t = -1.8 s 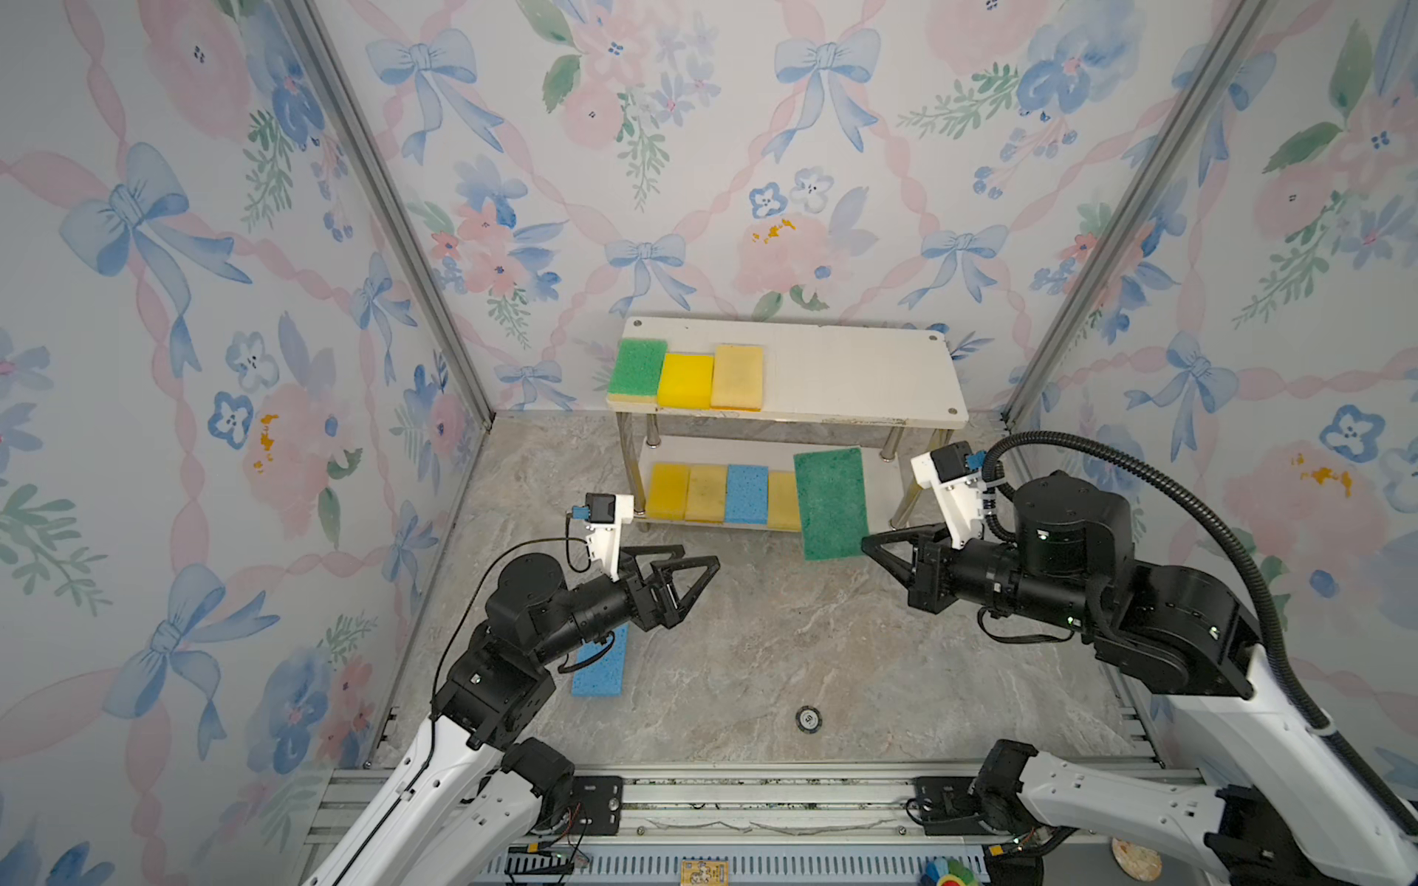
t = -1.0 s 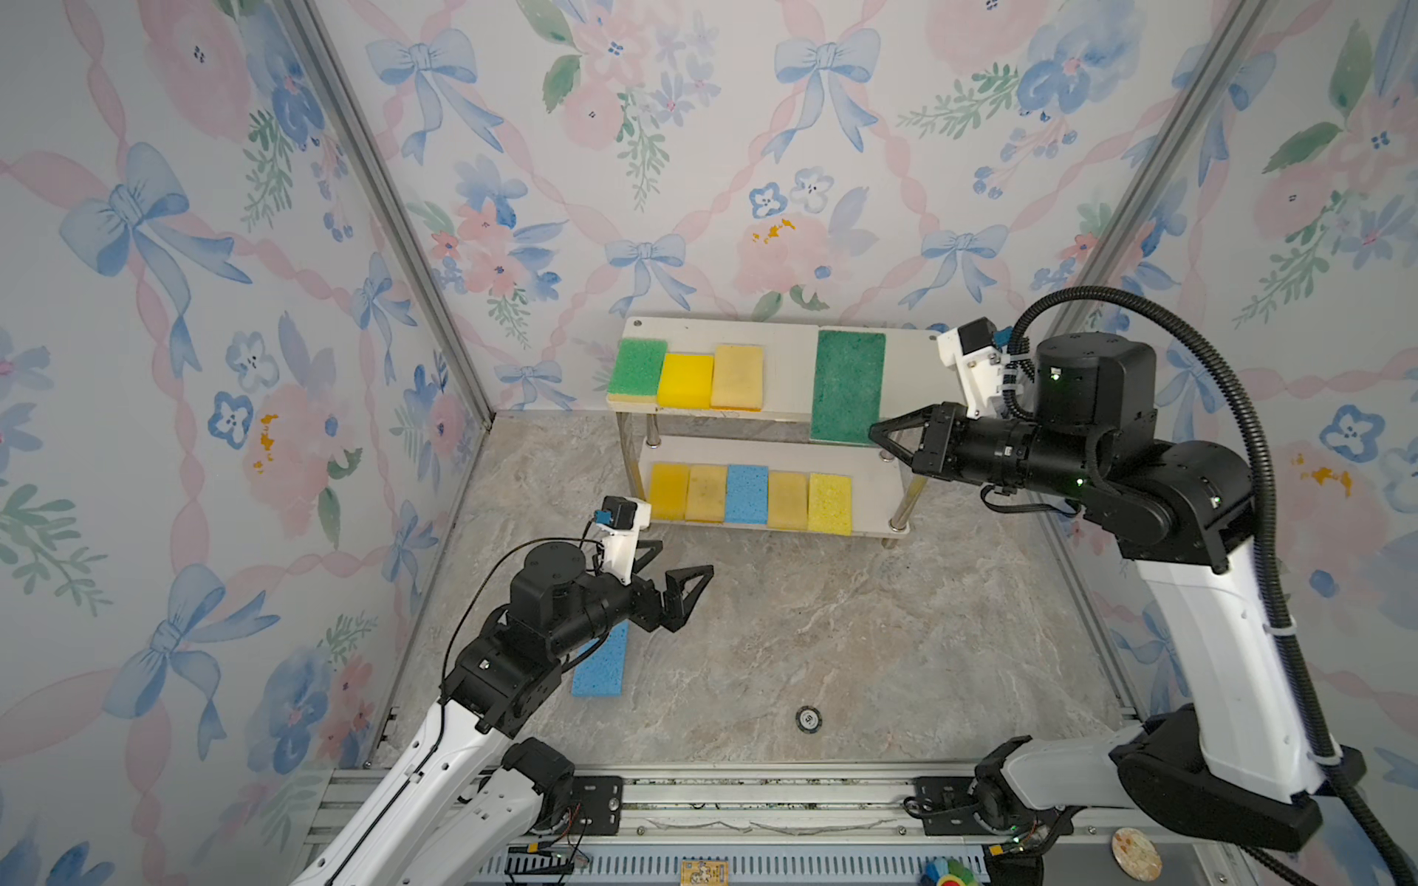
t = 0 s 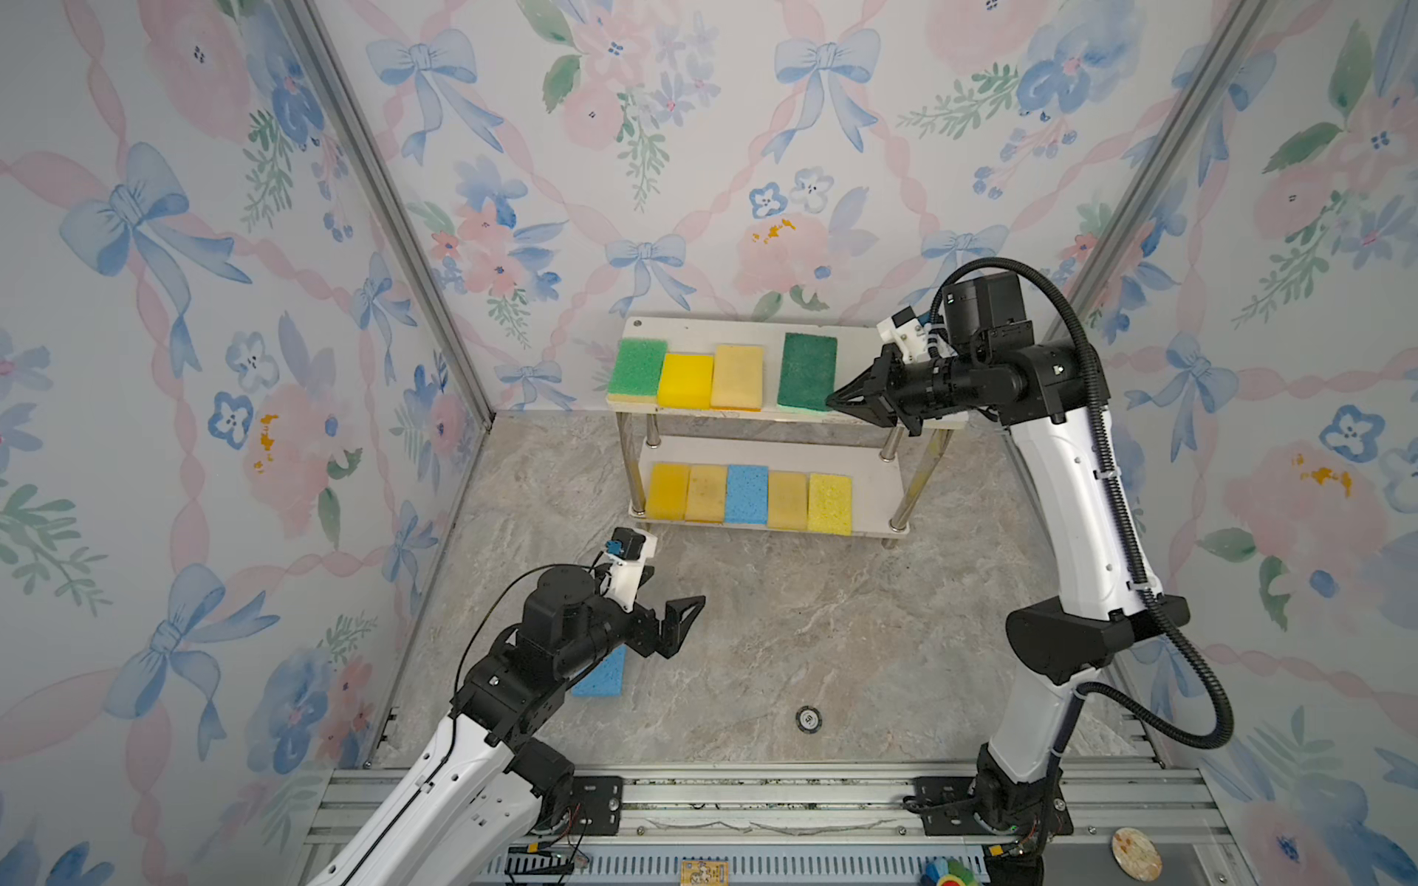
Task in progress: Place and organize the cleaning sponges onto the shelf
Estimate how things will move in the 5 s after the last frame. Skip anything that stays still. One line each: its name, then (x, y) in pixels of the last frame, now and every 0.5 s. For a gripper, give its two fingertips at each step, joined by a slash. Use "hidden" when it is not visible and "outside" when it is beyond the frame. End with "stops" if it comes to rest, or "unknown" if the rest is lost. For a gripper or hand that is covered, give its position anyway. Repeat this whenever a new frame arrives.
robot's left gripper: (653, 571)/(703, 600) (653, 577)/(702, 606) (653, 577)/(702, 606) (653, 577)/(702, 606) (653, 577)/(702, 606) (653, 577)/(702, 606) (652, 577)/(701, 606) (650, 575)/(700, 604) (643, 573)/(695, 597) (624, 602)/(677, 592) (592, 618)/(648, 597)
robot's right gripper: (831, 401)/(831, 401) (819, 398)/(819, 399) (809, 395)/(813, 399) (805, 379)/(822, 397) (799, 363)/(816, 383) (795, 362)/(811, 382) (829, 372)/(848, 390) (835, 475)/(852, 486) (801, 595)/(832, 594) (786, 622)/(822, 617) (777, 633)/(814, 625)

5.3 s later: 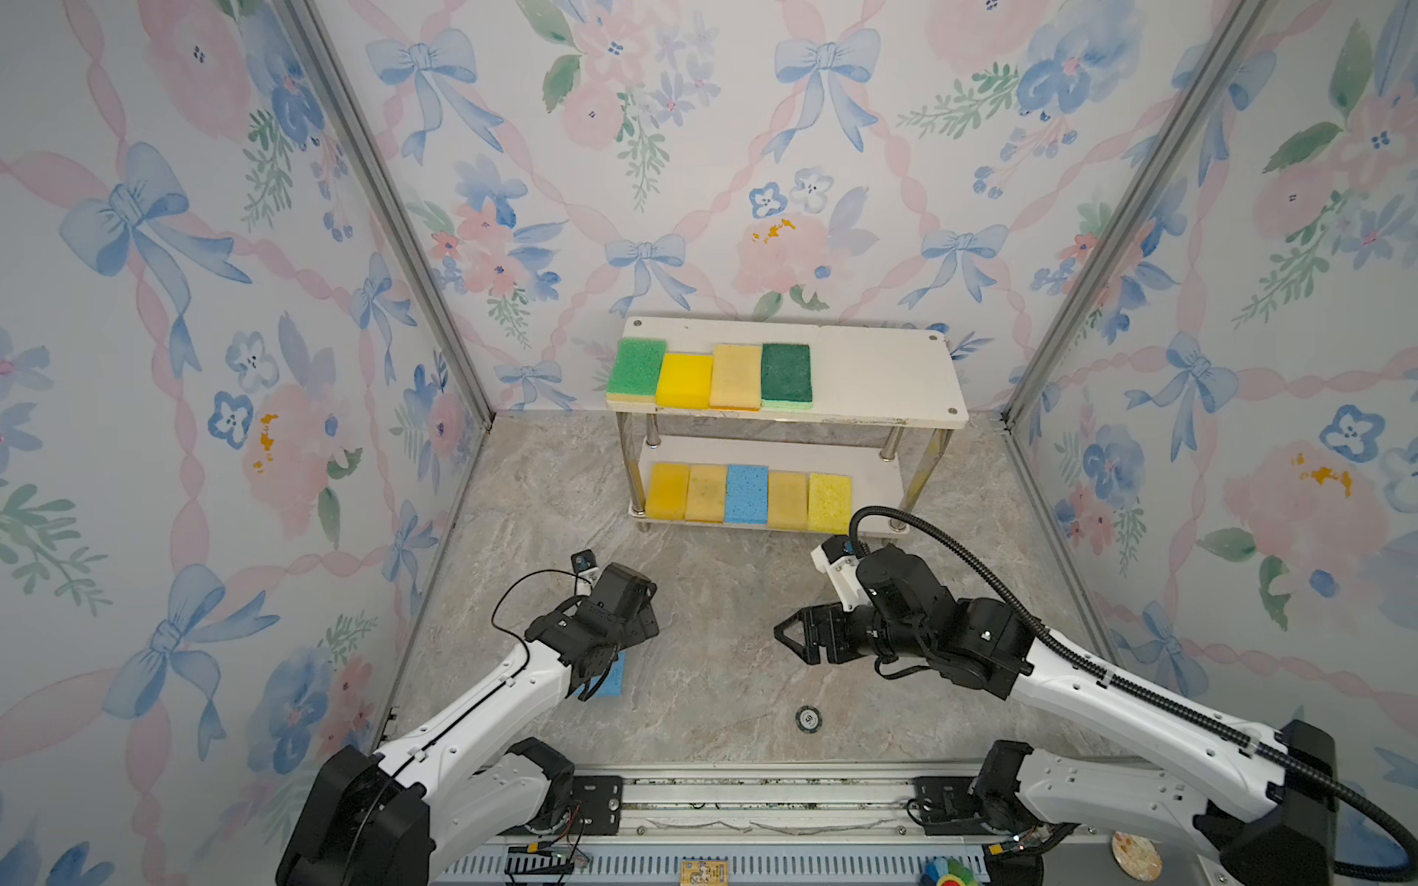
blue sponge: (600, 660) (616, 658) (632, 657) (655, 653) (705, 642) (754, 631) (773, 618) (777, 612) (803, 591) (812, 566) (800, 552)
robot's left gripper: (584, 630)/(641, 610) (568, 648)/(624, 627) (592, 643)/(631, 630) (648, 635)/(683, 619) (734, 612)/(758, 587) (753, 616)/(776, 591) (770, 595)/(791, 569) (767, 595)/(792, 566) (741, 564)/(766, 537) (732, 551)/(760, 545) (765, 558)/(777, 562)
robot's right gripper: (776, 634)/(814, 626) (783, 634)/(821, 625) (797, 630)/(835, 620) (798, 633)/(838, 622) (798, 634)/(835, 624) (771, 632)/(804, 623) (764, 621)/(786, 615) (770, 615)/(774, 614) (795, 597)/(798, 596) (827, 565)/(829, 566) (794, 556)/(795, 557)

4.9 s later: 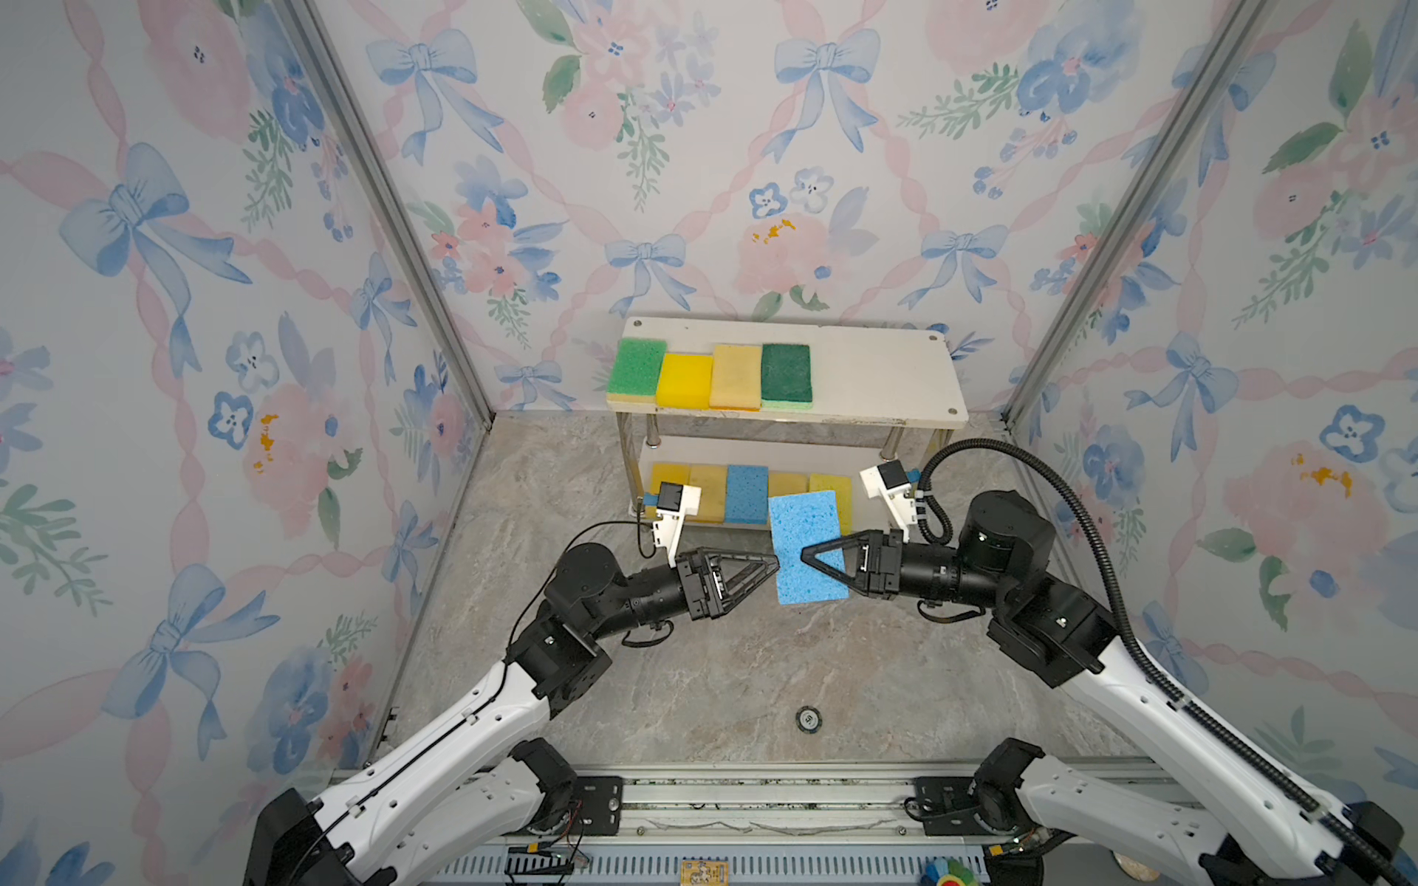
blue sponge: (806, 547) (773, 571) (766, 574) (754, 573) (751, 573) (751, 575) (753, 575) (759, 572) (813, 505) (883, 420) (914, 364)
robot's left gripper: (761, 558)/(775, 563) (774, 556)/(777, 557) (774, 558)/(775, 559) (752, 555)/(752, 554) (752, 556)/(752, 555) (752, 558)/(753, 558) (754, 560)/(755, 560) (751, 562)/(757, 558) (721, 562)/(741, 551) (682, 573)/(714, 561) (674, 574)/(709, 563)
robot's right gripper: (803, 554)/(804, 555) (769, 581)/(769, 583) (773, 580)/(782, 584) (818, 595)/(847, 595) (784, 611)/(811, 608) (784, 606)/(803, 603) (787, 606)/(797, 604) (796, 601)/(797, 601) (832, 571)/(833, 570) (928, 454)/(929, 454) (923, 391)/(924, 391)

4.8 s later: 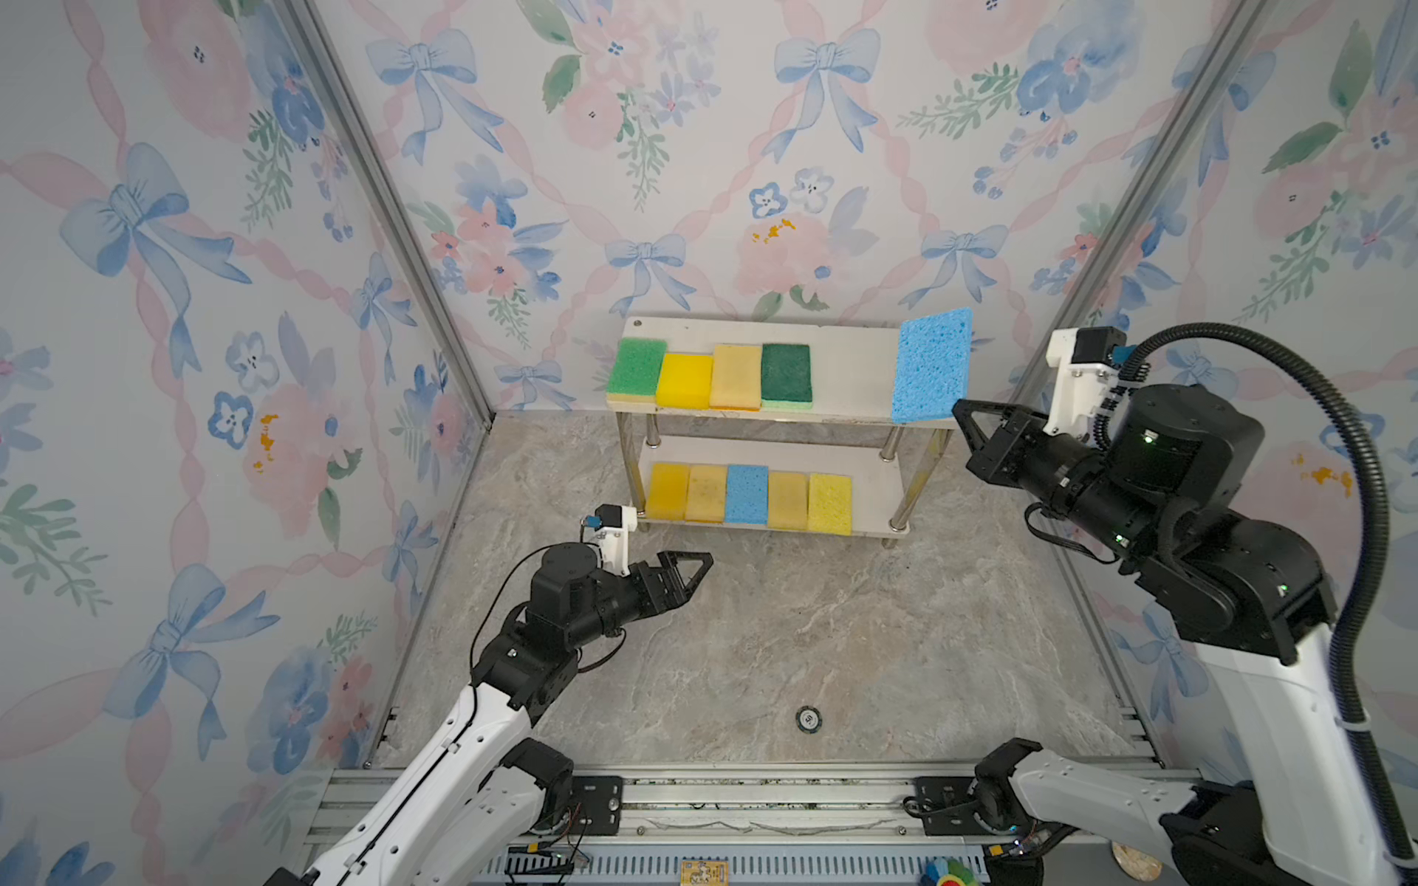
blue sponge: (933, 365) (887, 362) (867, 365) (855, 369) (842, 373) stops
robot's left gripper: (675, 571)/(710, 559) (673, 582)/(708, 570) (672, 593)/(707, 580) (672, 593)/(707, 579) (672, 594)/(707, 579) (672, 594)/(707, 579) (672, 594)/(707, 579) (673, 595)/(708, 580) (672, 594)/(707, 580) (666, 591)/(701, 577) (653, 585)/(684, 574)
robot's right gripper: (954, 405)/(955, 405) (898, 386)/(899, 386) (881, 376)/(881, 377) (873, 389)/(873, 389) (870, 392)/(871, 392) (867, 394)/(867, 394) (868, 391)/(871, 396) (865, 391)/(873, 401) (873, 386)/(885, 403) (890, 385)/(905, 405) (919, 415)/(937, 434)

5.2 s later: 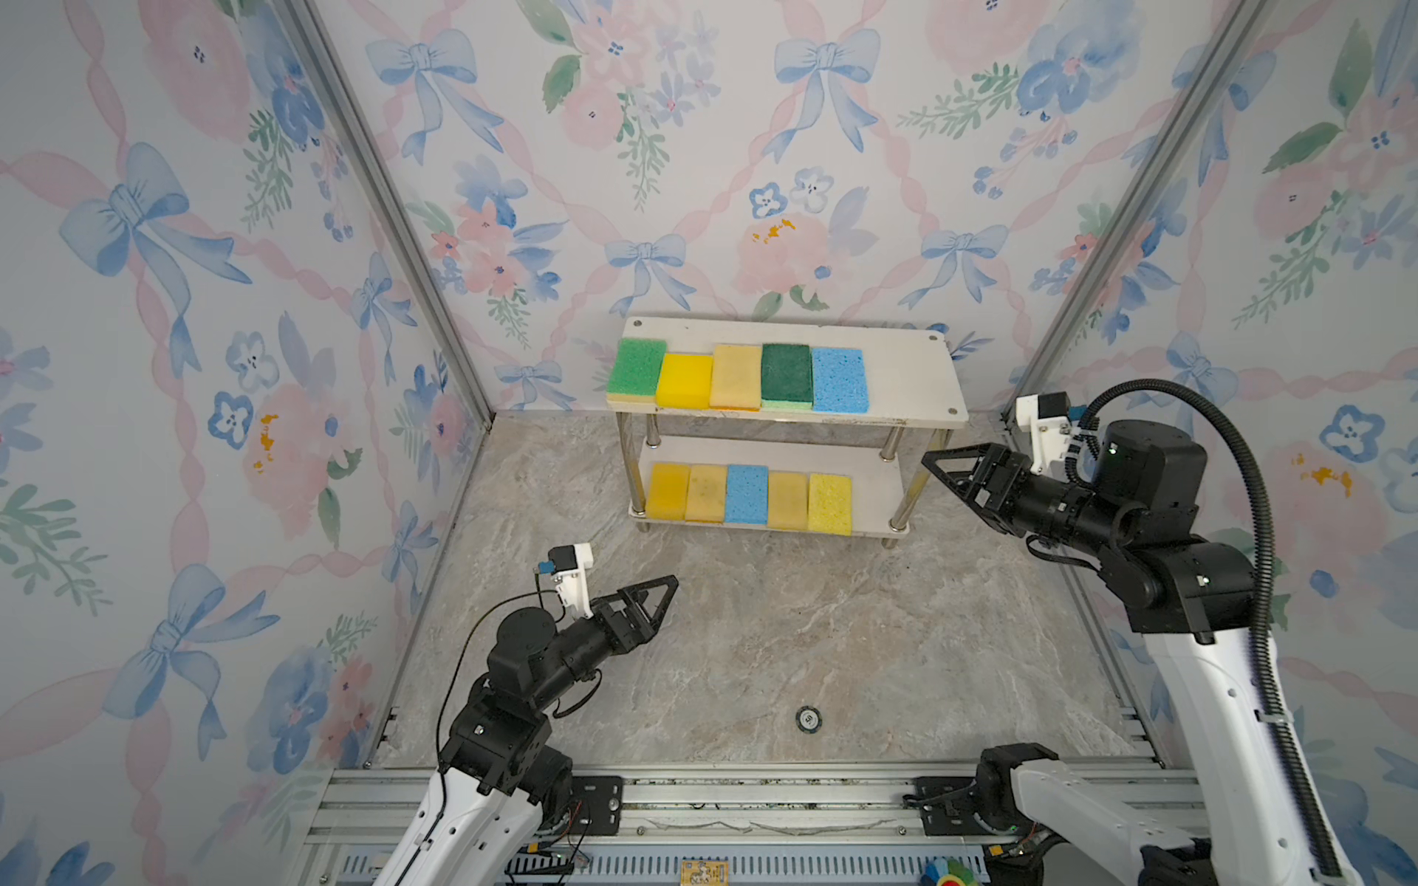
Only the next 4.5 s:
robot's left gripper: (645, 590)/(675, 580) (625, 600)/(652, 589) (601, 600)/(634, 579) (550, 605)/(589, 571) (532, 604)/(580, 568) (525, 584)/(581, 557) (533, 550)/(590, 536) stops
robot's right gripper: (926, 455)/(946, 474) (919, 531)/(947, 550) (919, 566)/(967, 584) (932, 561)/(986, 573) (948, 560)/(1002, 576) (926, 539)/(976, 549) (911, 518)/(959, 522) (911, 541)/(959, 542) (906, 528)/(956, 527) (906, 529)/(957, 528)

